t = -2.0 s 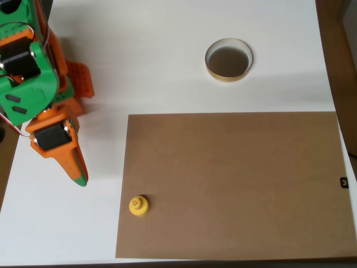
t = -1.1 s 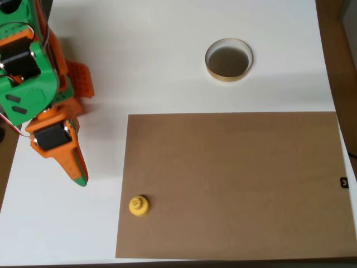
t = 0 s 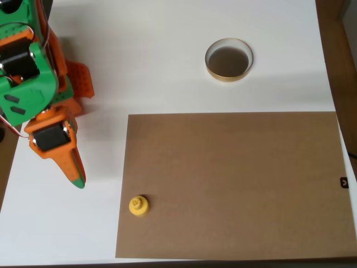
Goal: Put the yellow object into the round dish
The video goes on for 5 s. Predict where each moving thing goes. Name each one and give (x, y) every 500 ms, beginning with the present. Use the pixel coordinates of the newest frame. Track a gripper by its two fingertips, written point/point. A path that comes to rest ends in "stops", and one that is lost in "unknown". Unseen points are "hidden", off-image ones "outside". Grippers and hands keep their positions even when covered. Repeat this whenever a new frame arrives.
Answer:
gripper: (84, 186)/(84, 187) (84, 186)/(84, 186) (83, 186)/(83, 186) (83, 186)/(83, 186) (81, 187)/(81, 187) (81, 187)/(81, 187) (86, 185)/(86, 188) (95, 181)/(99, 190) (112, 176)/(129, 191) (120, 179)/(141, 202) (126, 186)/(149, 211)

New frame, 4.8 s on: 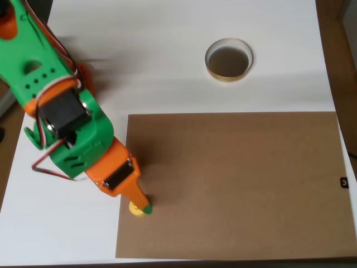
small yellow peg: (139, 205) (139, 205) hidden hidden hidden (165, 145) (173, 100) (184, 62) (201, 55) (218, 48) (225, 49)
gripper: (124, 184)/(146, 209) (130, 191)/(151, 215) (131, 198)/(146, 215) (135, 204)/(143, 213) (138, 194)/(147, 202) (160, 147)/(172, 150) (176, 95)/(187, 92) (176, 68)/(186, 63) (191, 60)/(201, 55) (211, 57)/(221, 53) (220, 57)/(229, 52)

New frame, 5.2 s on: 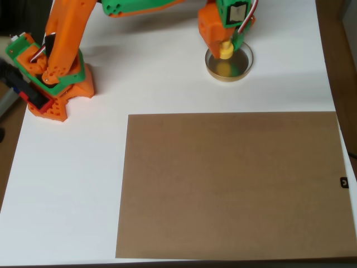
gripper: (220, 57)/(229, 53) (218, 60)/(246, 47) (192, 63)/(223, 46) (161, 105)/(198, 96) (124, 165)/(147, 177) (99, 180)/(109, 196) (85, 187)/(85, 201) (80, 190)/(76, 206) (77, 189)/(76, 193) (75, 187)/(75, 187) (75, 187)/(75, 187)

